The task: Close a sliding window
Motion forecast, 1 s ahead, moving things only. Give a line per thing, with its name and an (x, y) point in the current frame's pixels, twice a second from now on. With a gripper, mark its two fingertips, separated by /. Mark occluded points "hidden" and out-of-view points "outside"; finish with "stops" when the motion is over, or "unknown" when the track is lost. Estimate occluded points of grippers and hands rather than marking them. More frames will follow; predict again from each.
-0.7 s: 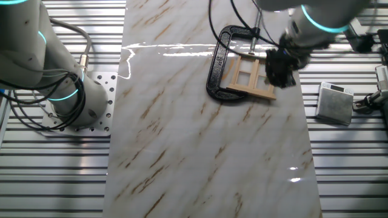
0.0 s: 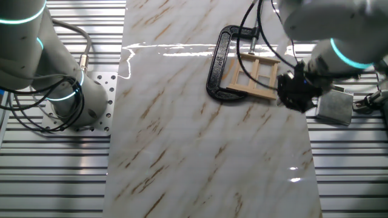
gripper: (280, 106)/(280, 106) (278, 102)/(278, 102) (281, 128)/(281, 128)

